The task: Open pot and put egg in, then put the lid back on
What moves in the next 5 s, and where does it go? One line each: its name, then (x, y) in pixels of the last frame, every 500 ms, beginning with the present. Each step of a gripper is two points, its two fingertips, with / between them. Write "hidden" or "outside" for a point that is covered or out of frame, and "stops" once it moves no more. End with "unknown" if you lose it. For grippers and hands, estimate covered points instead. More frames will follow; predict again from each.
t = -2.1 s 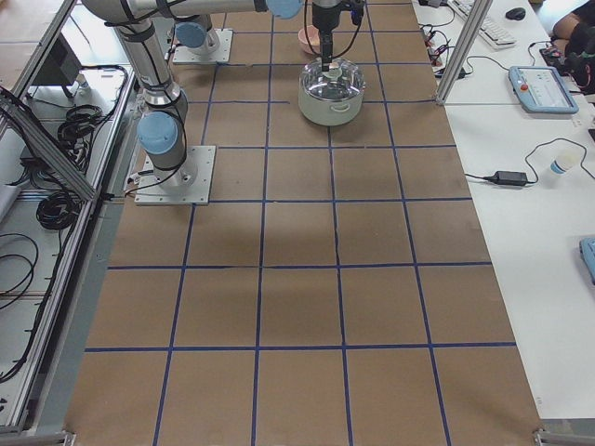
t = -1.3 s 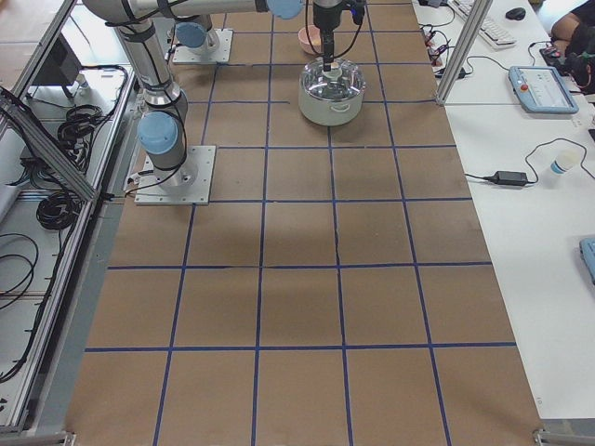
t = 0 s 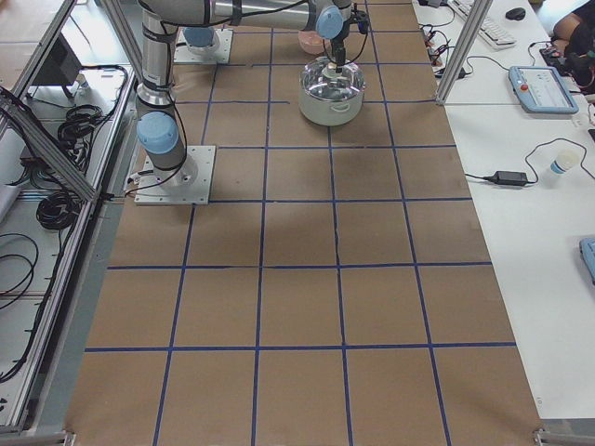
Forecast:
robot's left gripper: (315, 13)/(317, 24) (314, 22)/(317, 33) (312, 26)/(316, 36) (310, 28)/(315, 39) (308, 34)/(315, 45) (308, 35)/(316, 46) (308, 35)/(317, 45) (308, 34)/(317, 45) (310, 35)/(318, 46) stops
robot's right gripper: (335, 57)/(339, 72) (334, 63)/(337, 77) (335, 68)/(337, 77) (339, 57)/(341, 65) (347, 49)/(347, 58) (338, 67)/(336, 77) stops

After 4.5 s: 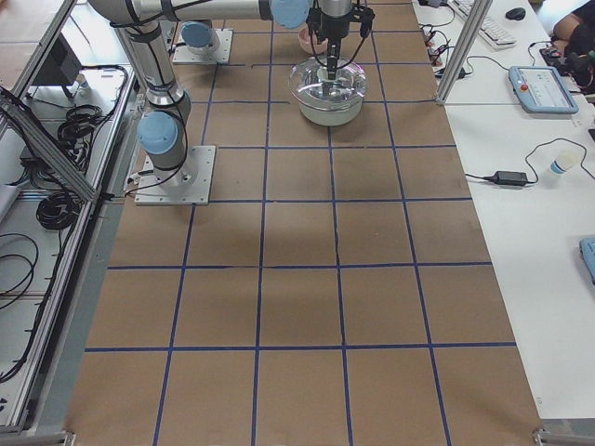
robot's left gripper: (310, 36)/(319, 46) (312, 39)/(320, 49) (313, 41)/(319, 48) (314, 42)/(318, 48) (316, 41)/(320, 46) (320, 30)/(324, 35) (330, 23)/(334, 28) (338, 32)/(340, 38) (343, 52)/(344, 57) (341, 63)/(341, 69) (337, 67)/(337, 74)

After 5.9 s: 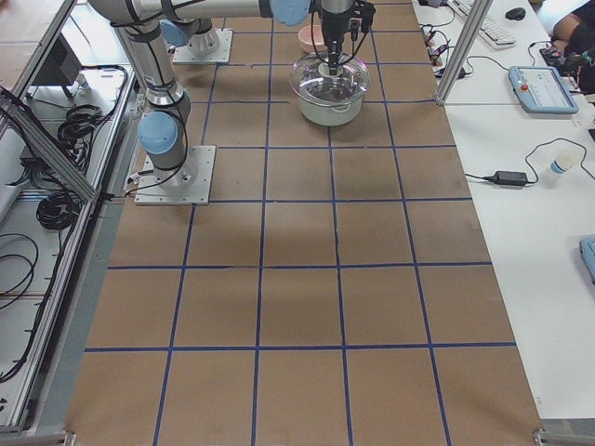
robot's left gripper: (341, 69)/(340, 76) (344, 67)/(343, 74) (349, 46)/(348, 56) (334, 9)/(335, 21) outside outside outside stops
robot's right gripper: (334, 64)/(333, 74) (336, 68)/(335, 78) (342, 70)/(343, 80) (345, 70)/(346, 78) (341, 60)/(343, 68) (337, 63)/(338, 70) (337, 65)/(338, 73) stops

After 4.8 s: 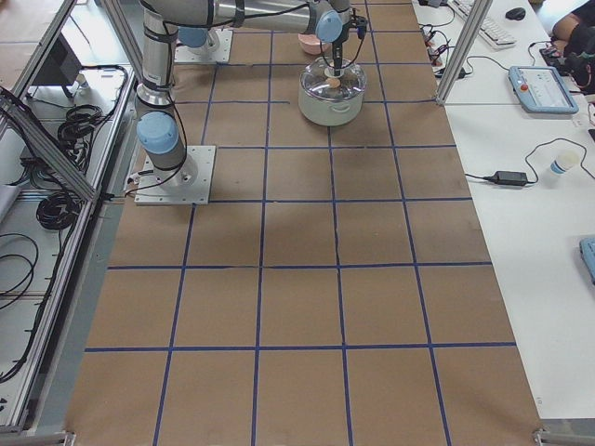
robot's right gripper: (337, 68)/(338, 76) (337, 69)/(337, 77) (337, 69)/(337, 77) (337, 69)/(337, 76) (337, 68)/(337, 76) (336, 68)/(337, 76) (336, 68)/(337, 76) (336, 69)/(336, 77) (336, 69)/(336, 77) (338, 61)/(339, 75) (339, 48)/(339, 64)

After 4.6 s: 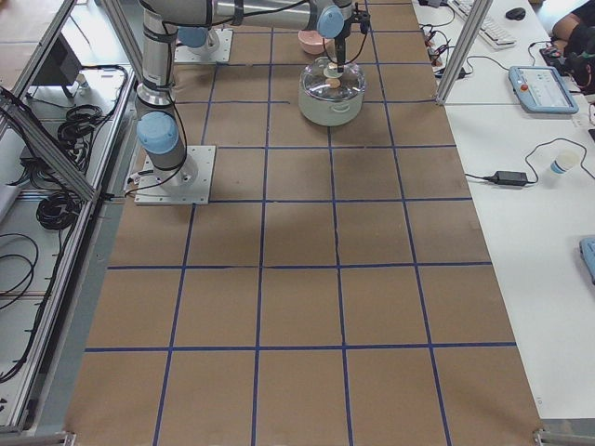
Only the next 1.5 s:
robot's right gripper: (339, 57)/(341, 72) (337, 47)/(337, 63) stops

